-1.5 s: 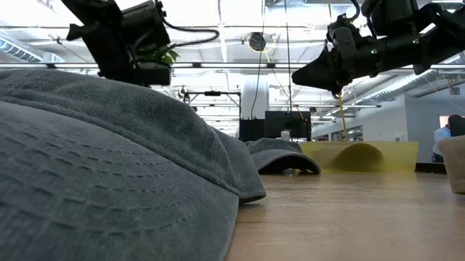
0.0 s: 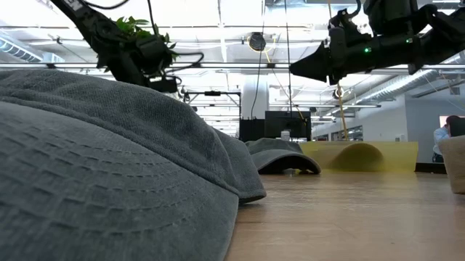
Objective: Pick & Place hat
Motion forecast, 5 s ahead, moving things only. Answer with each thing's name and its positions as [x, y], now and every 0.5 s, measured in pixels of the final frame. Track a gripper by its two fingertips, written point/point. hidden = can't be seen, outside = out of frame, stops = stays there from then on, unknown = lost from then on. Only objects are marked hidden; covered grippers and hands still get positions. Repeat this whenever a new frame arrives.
maroon baseball cap: hidden hidden hidden hidden hidden hidden hidden [211, 111] [223, 95] [249, 105] [271, 114]
robot's left gripper: [168, 135]/[170, 137] [167, 136]/[171, 140] [172, 138]/[177, 142] [171, 139]/[173, 141] [175, 141]/[177, 144] [174, 144]/[174, 144] [184, 123]/[184, 123] [204, 88]/[204, 88] [216, 67]/[216, 67] [242, 75]/[242, 75] [272, 85]/[272, 84]
robot's right gripper: [290, 70]/[291, 73] [291, 73]/[292, 75] [290, 75]/[292, 77] [291, 75]/[292, 77] [291, 76]/[292, 78] [291, 76]/[292, 78] [290, 73]/[292, 75] [290, 61]/[291, 63] [283, 35]/[282, 38] [282, 32]/[281, 35] [289, 54]/[285, 59]

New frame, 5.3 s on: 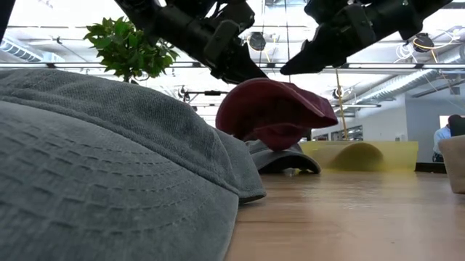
maroon baseball cap: [275, 114] [275, 114] [275, 114] [273, 111] [273, 115] [289, 115] [318, 100] [330, 110] [337, 124] [338, 128] [337, 130]
robot's left gripper: [272, 84]/[272, 84] [271, 85]/[272, 85] [272, 84]/[272, 84] [273, 81]/[273, 81] [273, 82]/[273, 82] [264, 81]/[264, 81] [227, 58]/[226, 57] [214, 65]/[213, 64] stops
robot's right gripper: [286, 71]/[283, 75] [280, 81]/[277, 86] [278, 82]/[275, 86] [280, 89]/[278, 91] [287, 101]/[287, 101] [289, 85]/[289, 85] [319, 75]/[319, 75] [331, 91]/[331, 91] [337, 106]/[337, 106] [339, 110]/[339, 110] [326, 85]/[329, 84]

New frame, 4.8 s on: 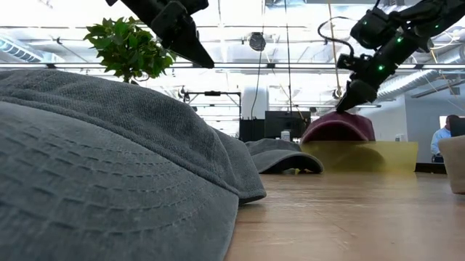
maroon baseball cap: [338, 130] [337, 130] [336, 130] [335, 131] [335, 131] [334, 132] [333, 132] [333, 131] [333, 131] [331, 122] [329, 123]
robot's right gripper: [337, 107]/[338, 104] [316, 72]/[319, 75] [325, 108]/[326, 100] [330, 137]/[329, 120] [330, 132]/[331, 115] [325, 124]/[327, 108] [336, 147]/[337, 131] [336, 133]/[340, 116] [335, 116]/[337, 111] [347, 91]/[347, 91] [349, 88]/[349, 88]

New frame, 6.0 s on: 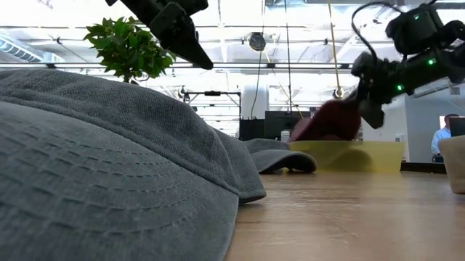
maroon baseball cap: [325, 127] [333, 136] [332, 136] [332, 136] [332, 136] [332, 136] [329, 140] [327, 144] stops
robot's right gripper: [343, 106]/[343, 105] [350, 122]/[350, 119] [342, 118]/[345, 111] [331, 84]/[336, 84] [327, 78]/[327, 78] [334, 116]/[334, 116] [334, 129]/[334, 129] [341, 143]/[341, 143] [343, 138]/[343, 138] [354, 144]/[354, 144] [339, 118]/[339, 118]

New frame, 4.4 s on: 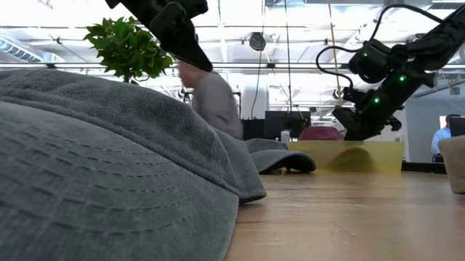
robot's right gripper: [353, 144]/[353, 144] [342, 125]/[342, 125] [320, 113]/[320, 113] [316, 134]/[316, 134] [319, 145]/[319, 145] [322, 144]/[322, 144] [323, 145]/[323, 145] [315, 130]/[315, 130] [300, 106]/[300, 106] [294, 92]/[294, 92] [290, 99]/[290, 99]

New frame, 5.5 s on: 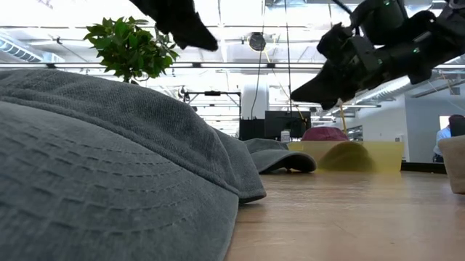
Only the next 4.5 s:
robot's left gripper: [218, 48]/[216, 45] [217, 38]/[215, 33] [213, 36]/[211, 31] [212, 35]/[210, 30] [215, 32]/[213, 27] [217, 28]/[215, 22] stops
robot's right gripper: [292, 98]/[292, 98] [309, 131]/[308, 131] [308, 125]/[306, 125] [306, 116]/[303, 117] [310, 119]/[308, 119] [317, 130]/[315, 130] [316, 143]/[315, 140] [307, 153]/[307, 146] [308, 153]/[308, 145] [310, 158]/[310, 150]

